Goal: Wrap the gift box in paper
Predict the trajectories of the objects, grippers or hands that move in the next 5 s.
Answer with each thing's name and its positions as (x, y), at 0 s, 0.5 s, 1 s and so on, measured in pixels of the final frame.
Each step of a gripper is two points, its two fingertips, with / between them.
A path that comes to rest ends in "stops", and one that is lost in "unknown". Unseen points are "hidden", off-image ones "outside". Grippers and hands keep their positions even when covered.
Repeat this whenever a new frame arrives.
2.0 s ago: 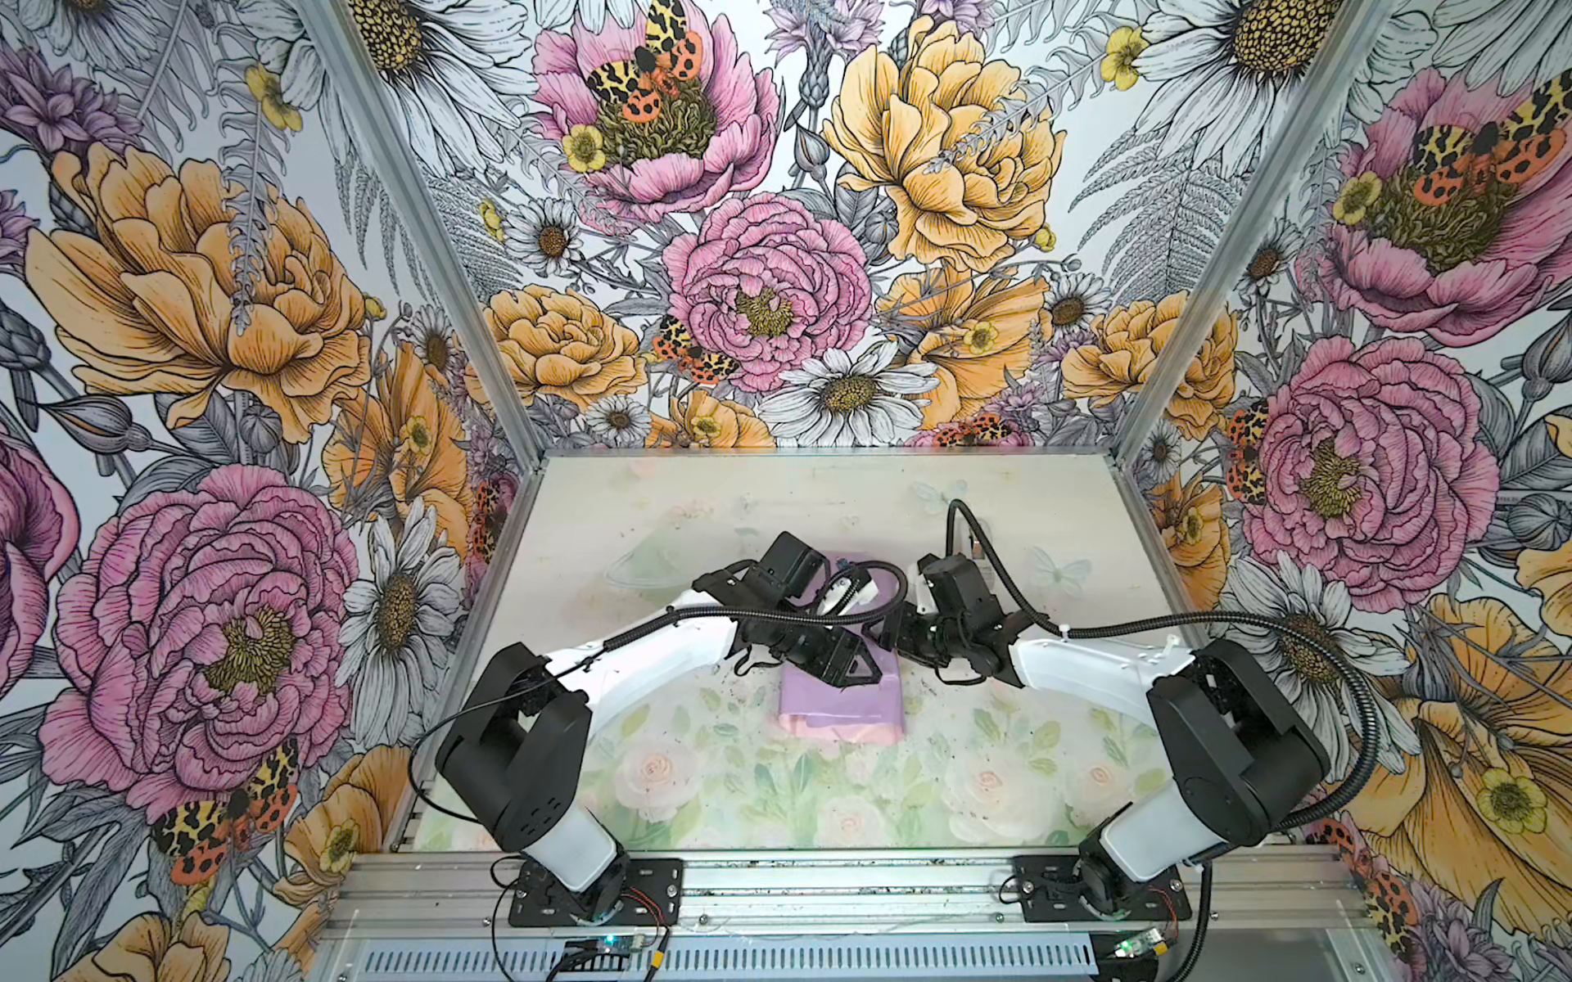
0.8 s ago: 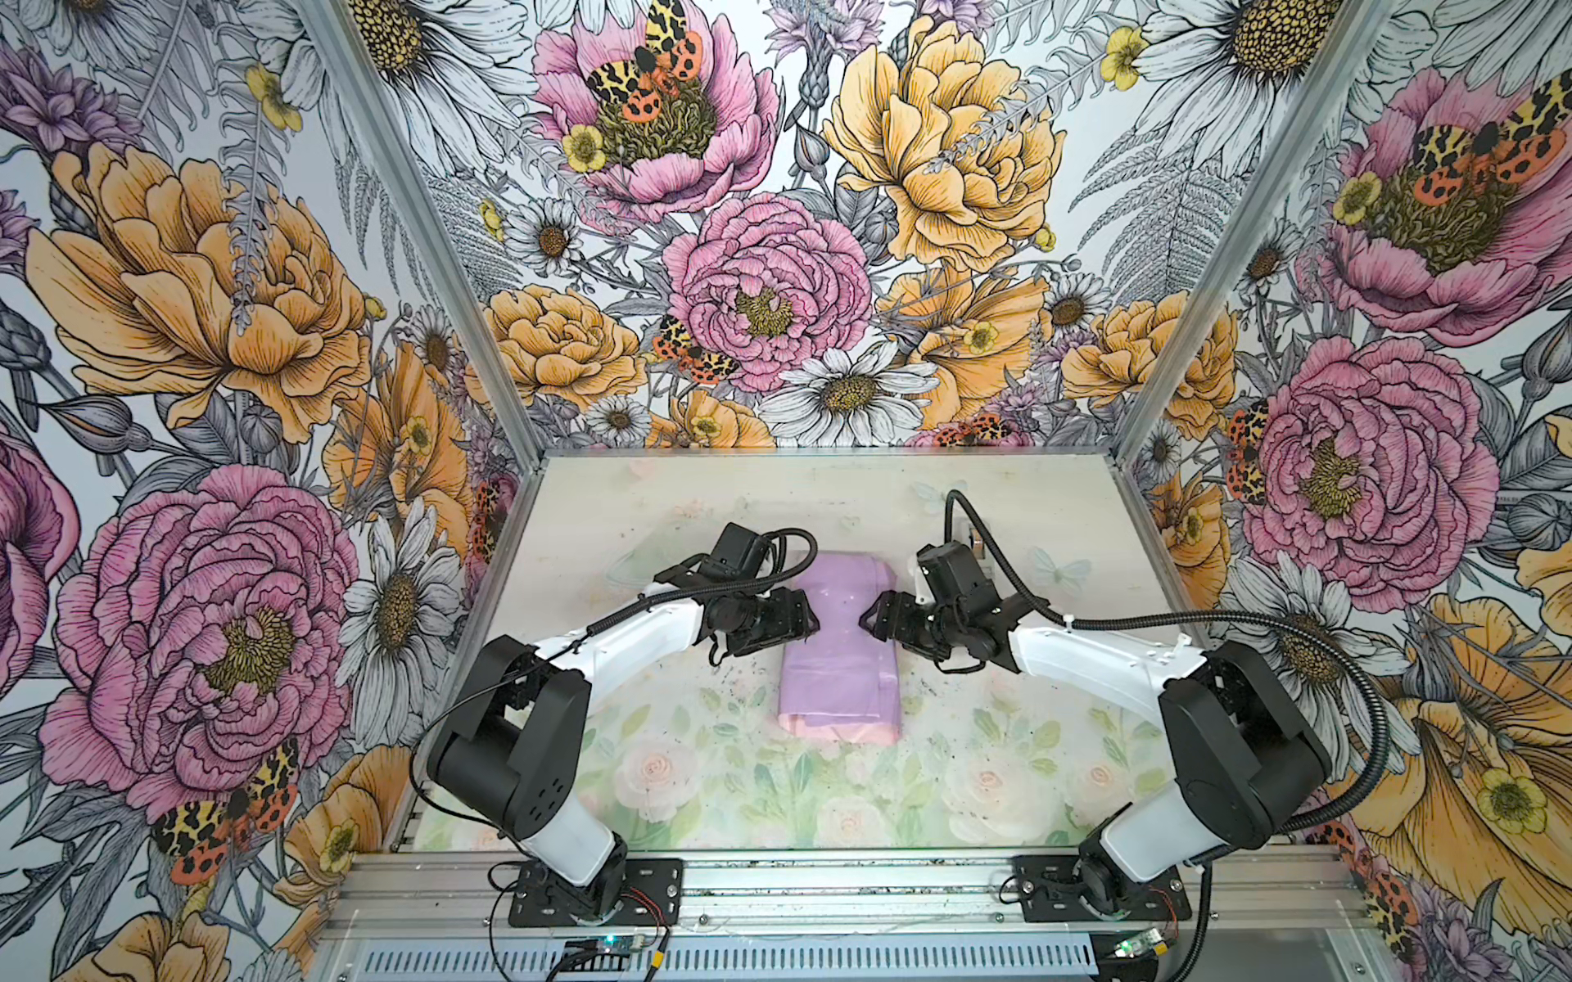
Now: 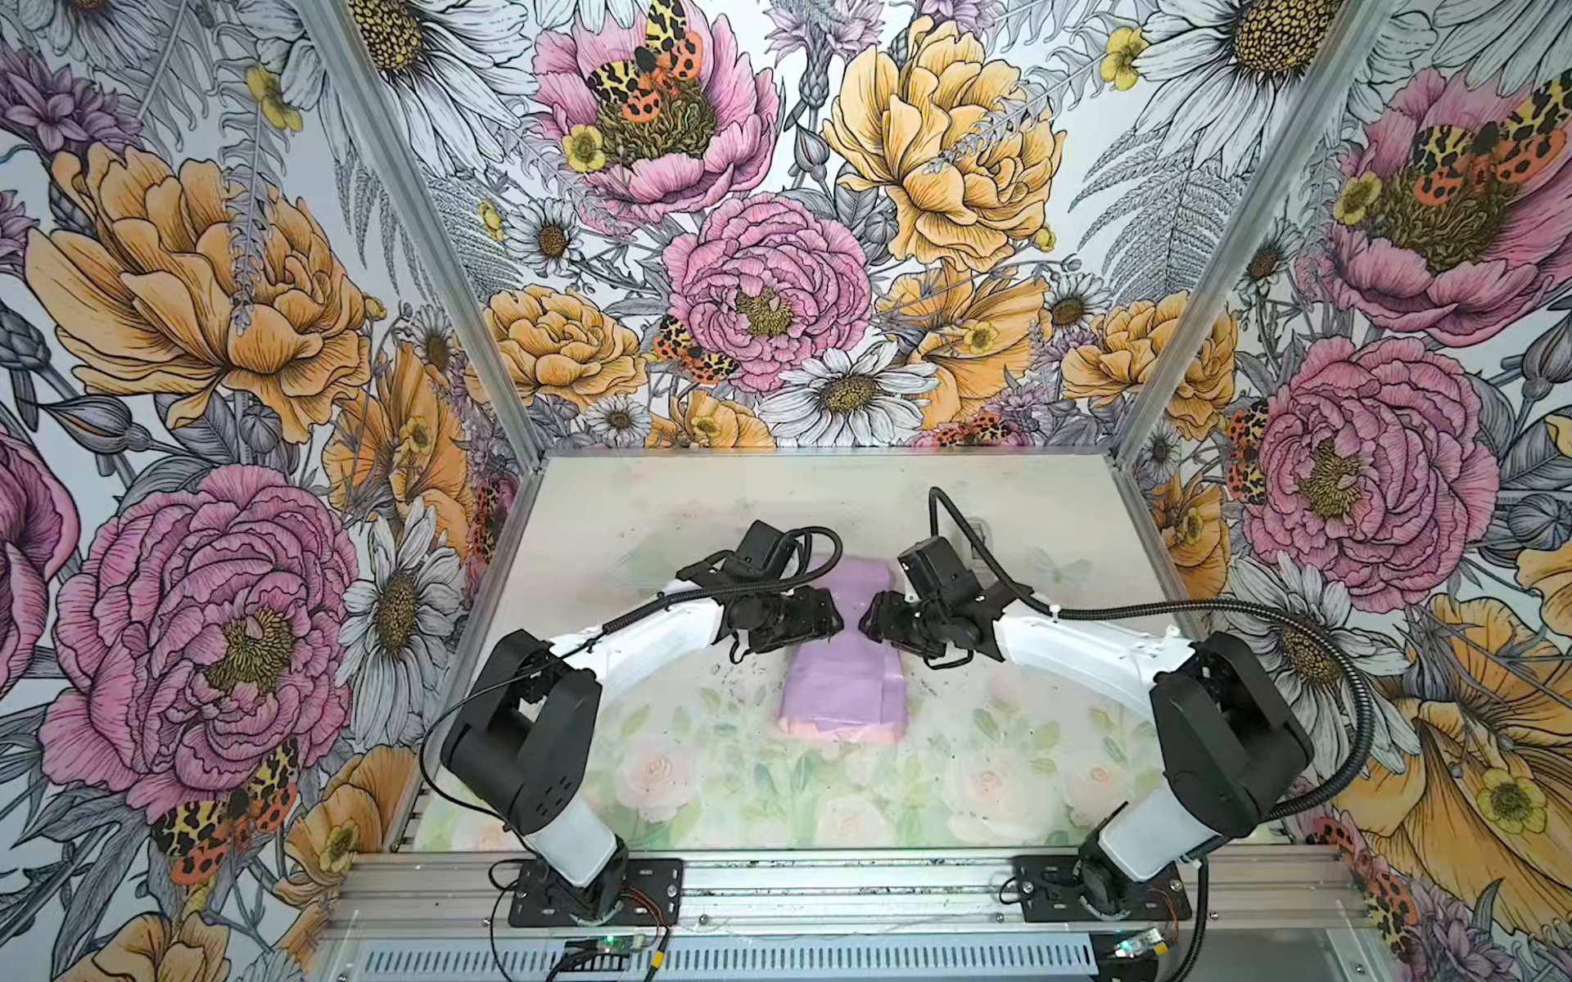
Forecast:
robot's left gripper: (798, 636)/(841, 626) (767, 645)/(809, 628) (786, 655)/(827, 636) (794, 658)/(836, 640) (784, 638)/(823, 622) (794, 637)/(823, 628) (797, 634)/(832, 626) (803, 633)/(833, 627) (804, 635)/(834, 631) (794, 641)/(827, 635) (783, 629)/(811, 621)

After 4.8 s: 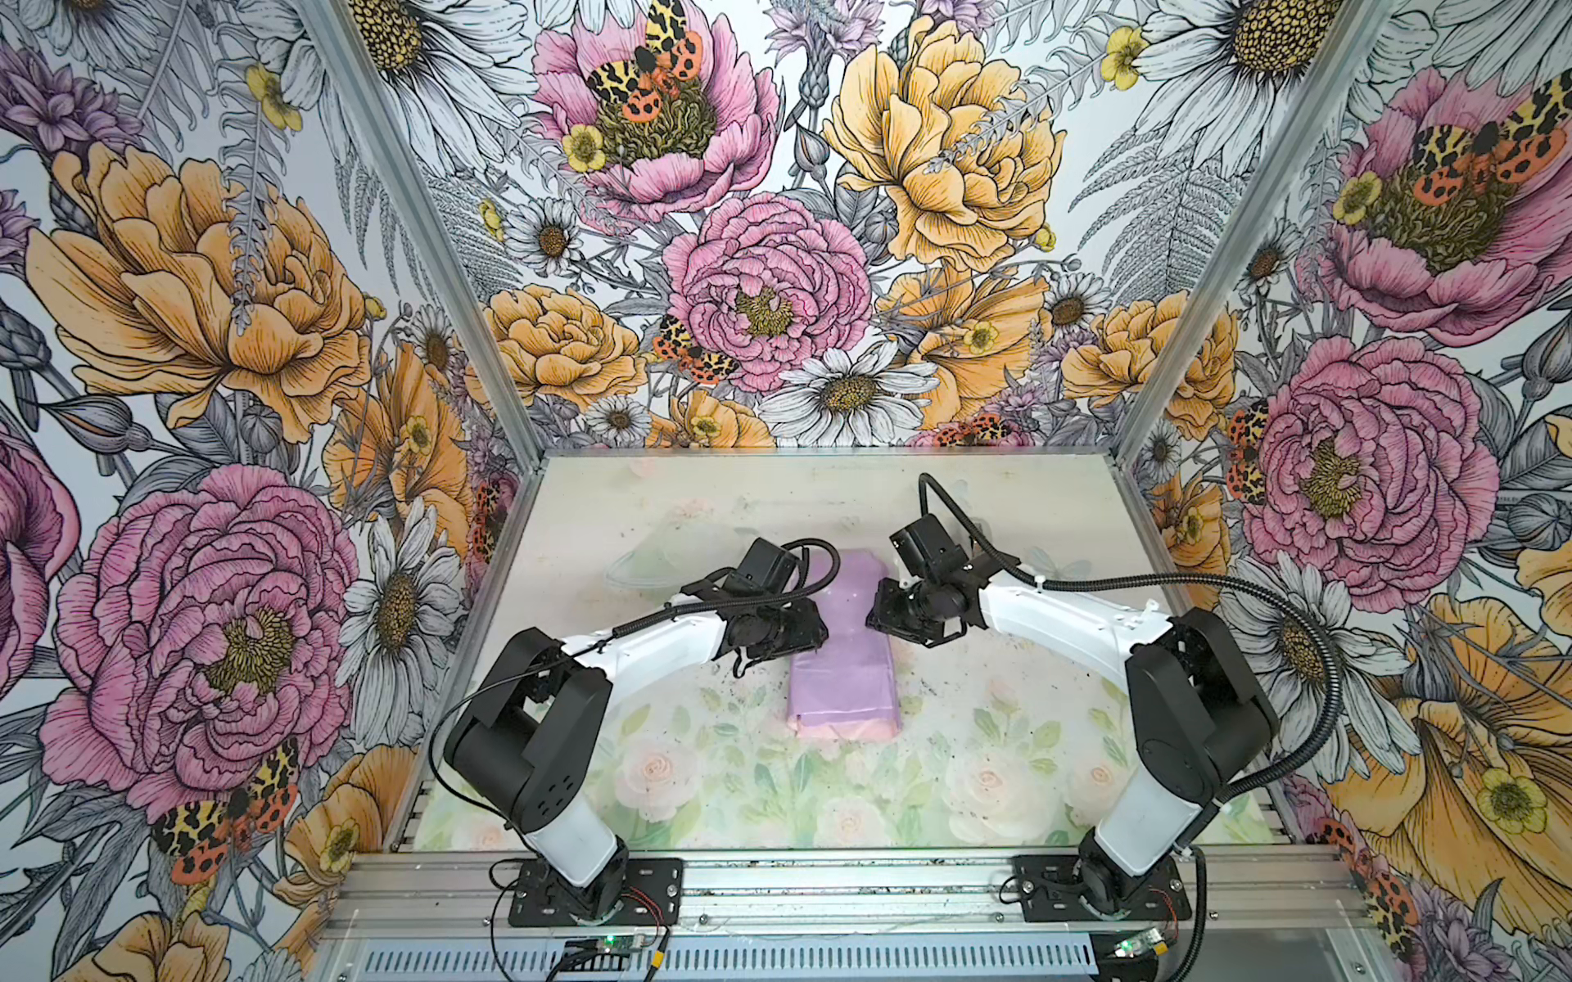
robot's left gripper: (798, 641)/(825, 634) (774, 603)/(801, 596) (808, 596)/(827, 592) (831, 604)/(843, 601) (831, 609)/(843, 606) (834, 604)/(846, 602) (841, 616)/(852, 614) stops
robot's right gripper: (868, 623)/(884, 628) (857, 607)/(873, 612) (861, 617)/(874, 623) (862, 615)/(879, 624) (865, 605)/(892, 616) (864, 621)/(877, 626) (865, 618)/(882, 625) (961, 550)/(981, 558) (997, 547)/(1011, 553) (980, 555)/(991, 560) (977, 560)/(985, 564)

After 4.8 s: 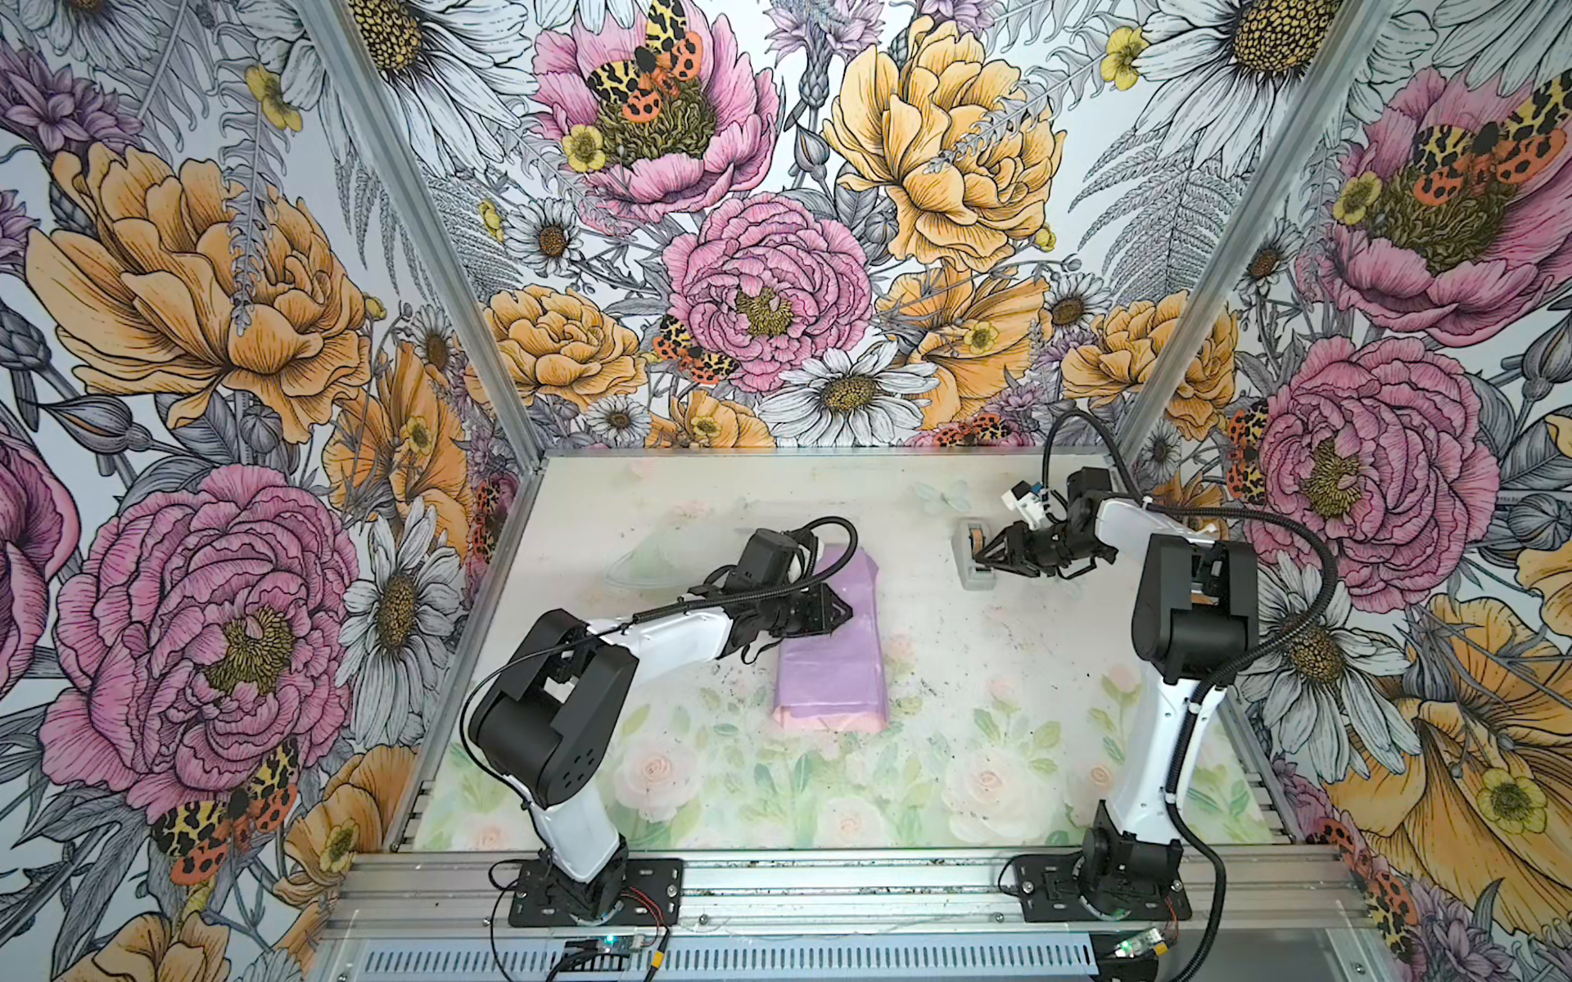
robot's right gripper: (977, 559)/(986, 563) (976, 559)/(981, 563) (973, 558)/(977, 561) (973, 559)/(974, 560) (980, 557)/(980, 557) (988, 574)/(988, 574) (985, 596)/(985, 596) (990, 596)/(990, 597) (997, 592)/(997, 592) (893, 603)/(894, 603) (874, 624)/(875, 624)

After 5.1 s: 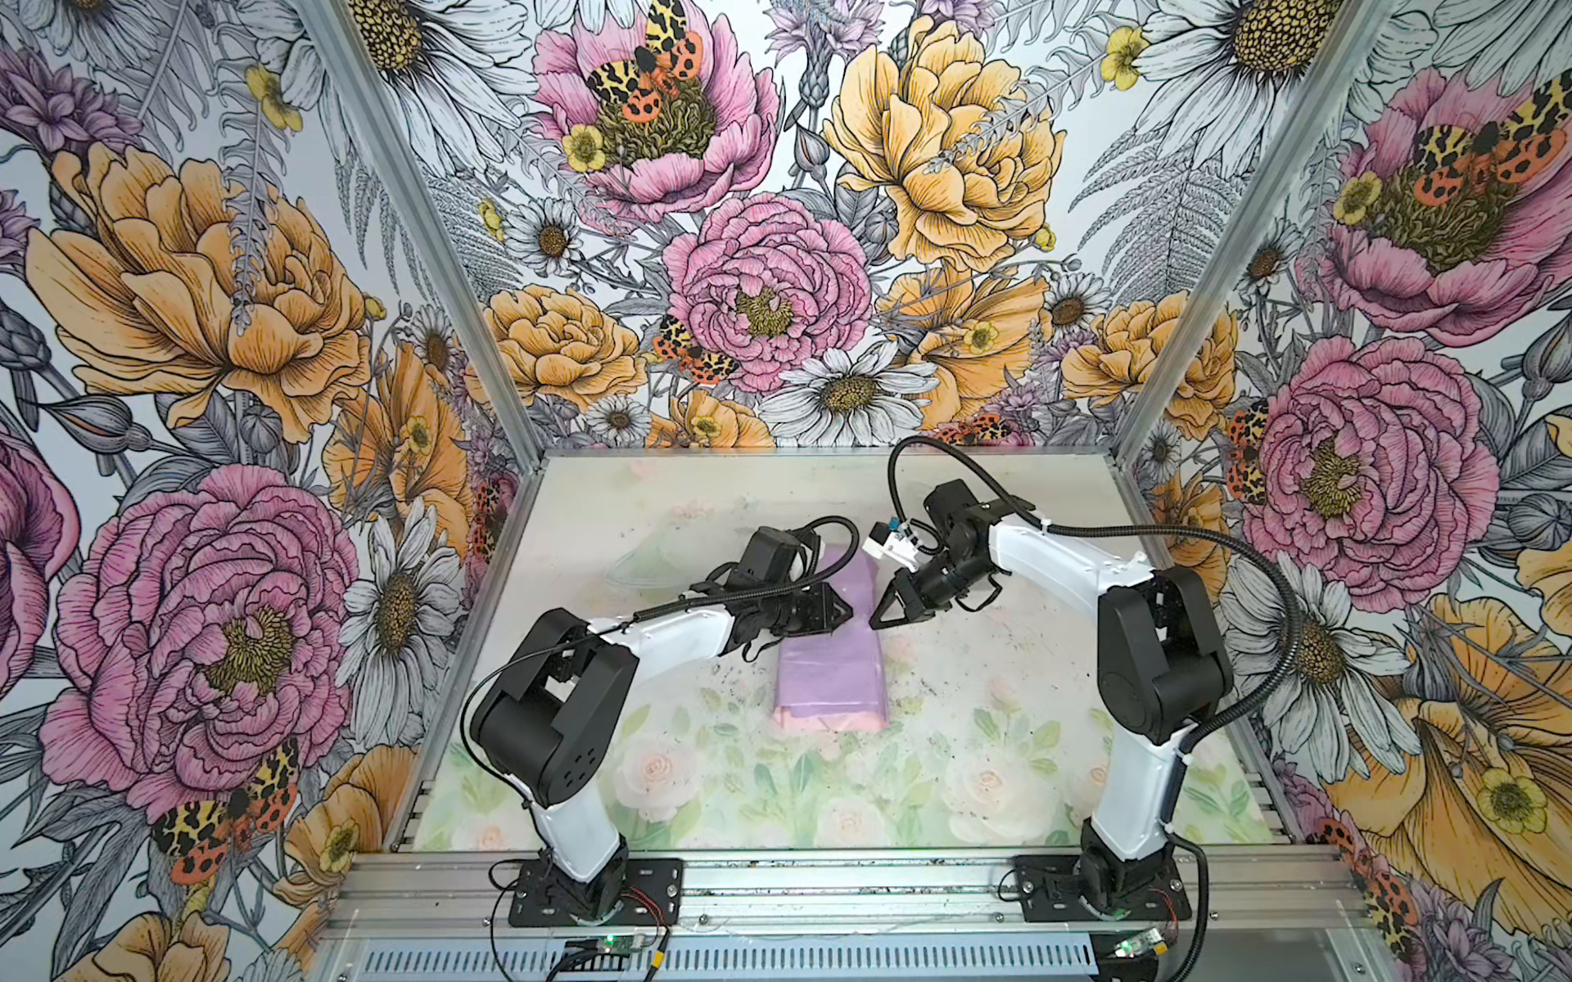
robot's right gripper: (874, 624)/(875, 624) (876, 631)/(876, 631) (876, 629)/(880, 628) (871, 623)/(880, 623) (868, 618)/(882, 619) (867, 616)/(886, 618) (867, 614)/(887, 616) (871, 614)/(893, 615) stops

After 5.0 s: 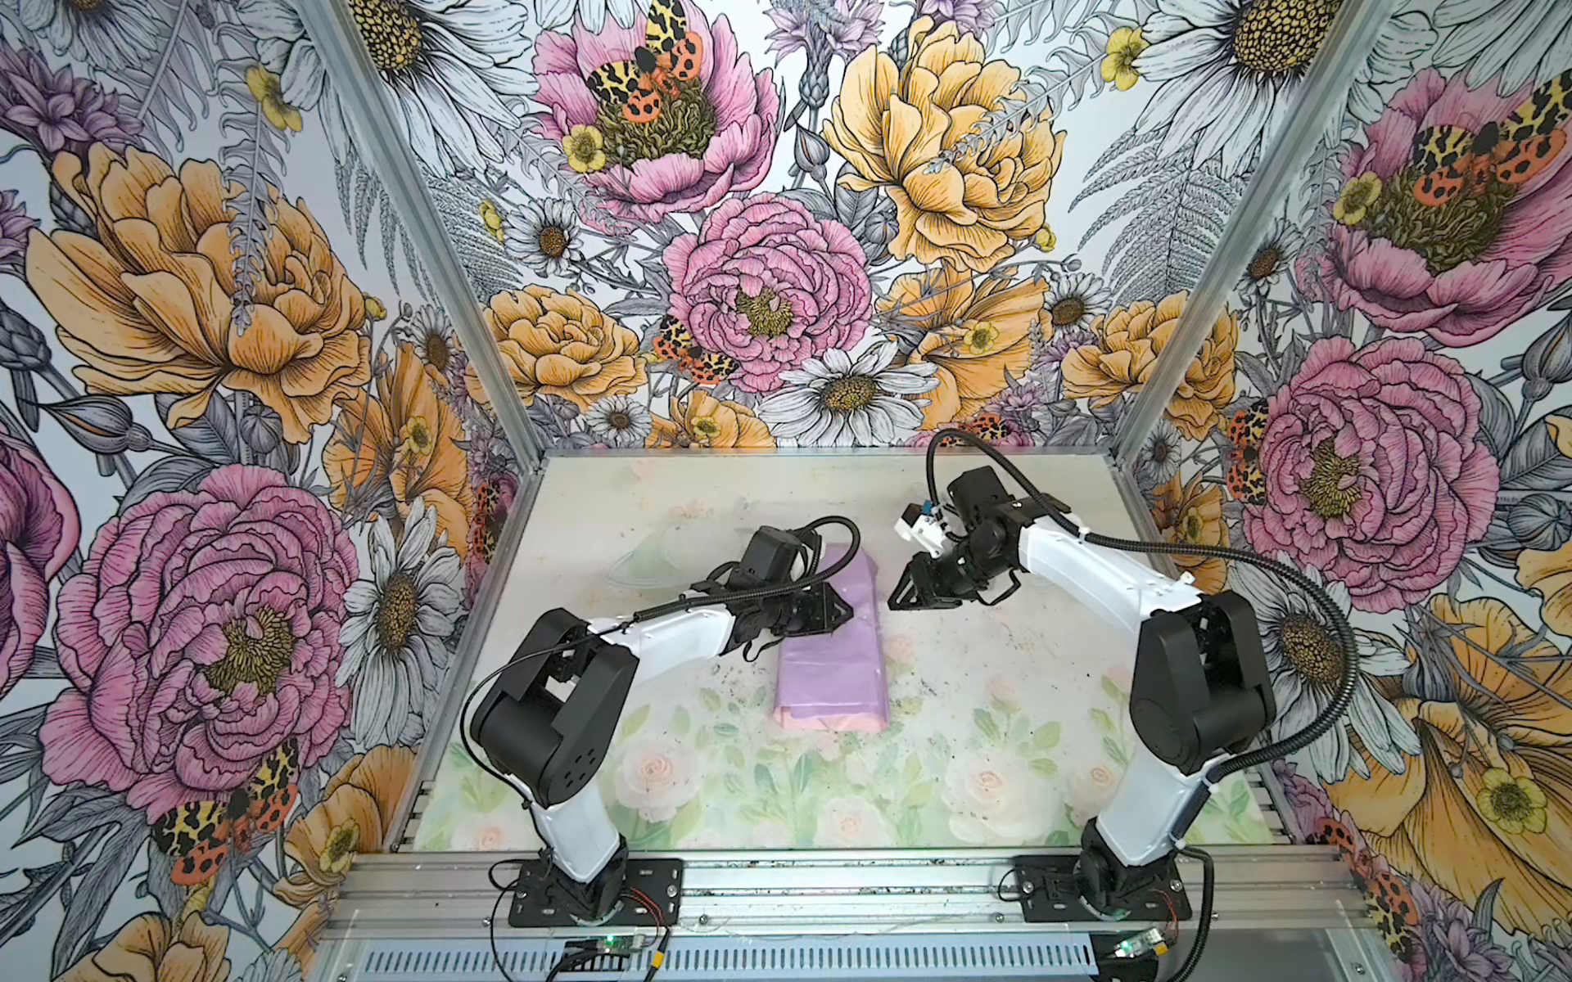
robot's left gripper: (842, 616)/(853, 615) (842, 616)/(853, 615) (842, 616)/(853, 615) (842, 616)/(853, 615) (842, 616)/(853, 615) (842, 616)/(853, 615) (841, 614)/(860, 612) (777, 597)/(814, 585) (783, 630)/(808, 621) (794, 624)/(823, 615) (788, 649)/(818, 636)
robot's right gripper: (890, 606)/(901, 606) (877, 615)/(881, 615) (876, 624)/(878, 624) (876, 638)/(877, 638) (879, 623)/(893, 625) (861, 621)/(878, 623) (863, 618)/(881, 621) (864, 587)/(890, 591) (860, 607)/(877, 610) (874, 619)/(901, 625) (871, 641)/(900, 650)

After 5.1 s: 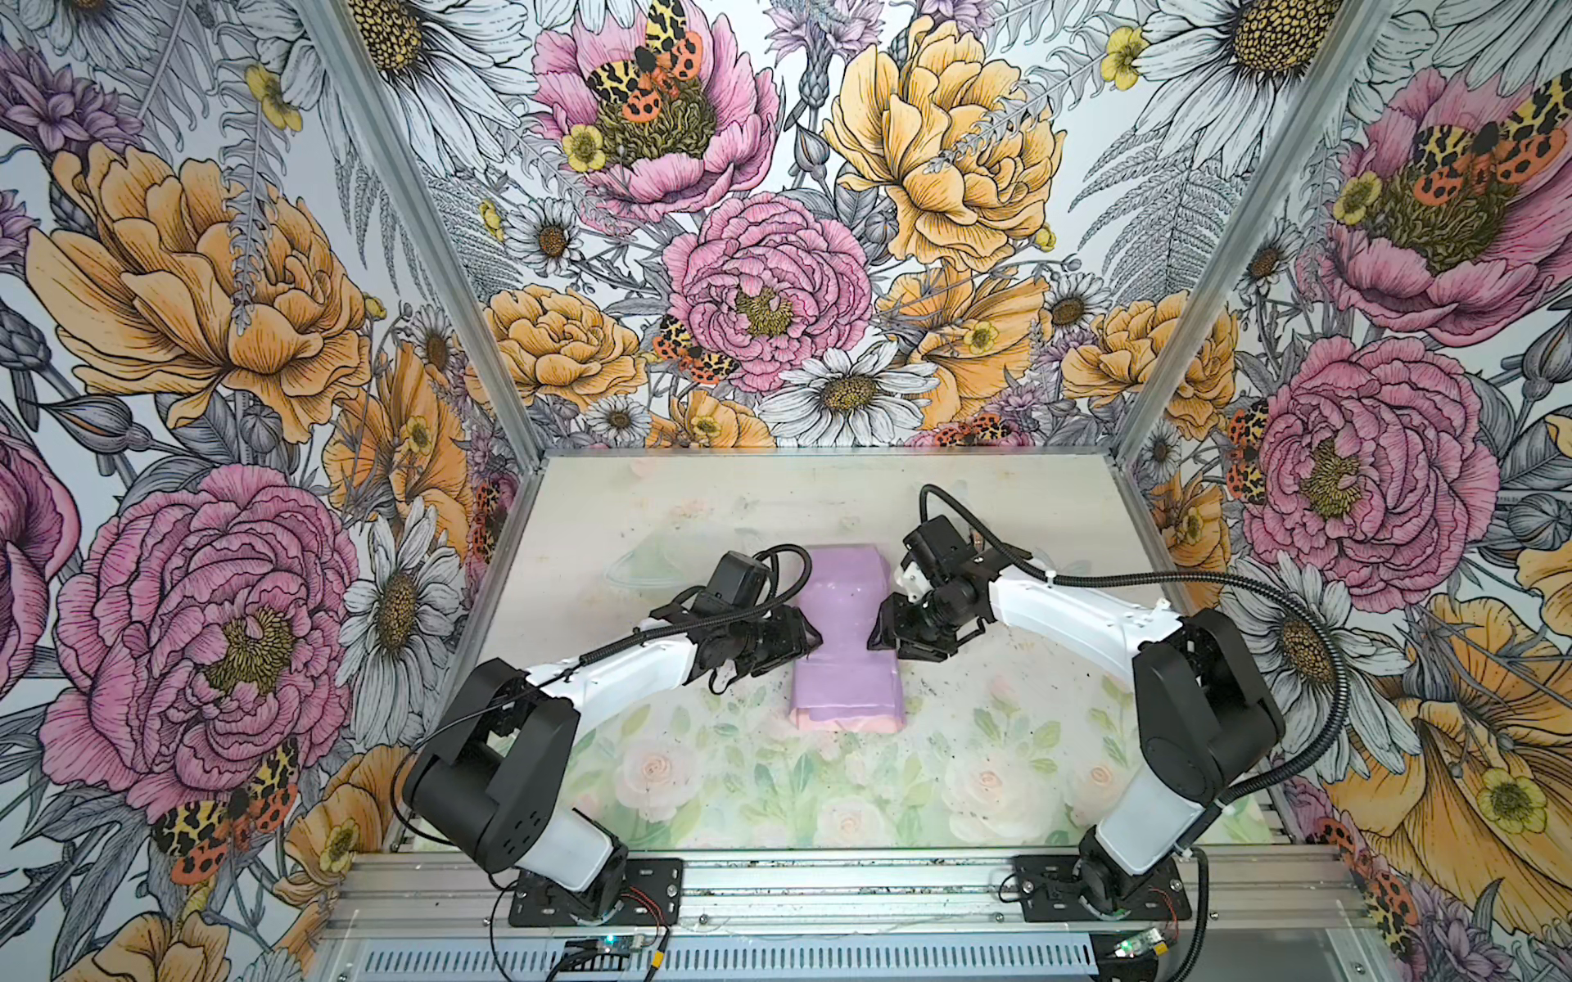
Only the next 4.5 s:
robot's left gripper: (793, 653)/(821, 641) (812, 651)/(825, 645) (817, 640)/(826, 636) (806, 653)/(829, 643) (812, 655)/(828, 648) (797, 656)/(828, 644) (798, 676)/(828, 666) (795, 684)/(823, 678) stops
robot's right gripper: (870, 645)/(899, 653) (870, 644)/(901, 655) (882, 634)/(915, 647) (882, 653)/(914, 665) (875, 650)/(905, 662) (890, 645)/(927, 655) (888, 670)/(924, 672) (892, 678)/(927, 679) (888, 675)/(918, 675) (892, 671)/(914, 672)

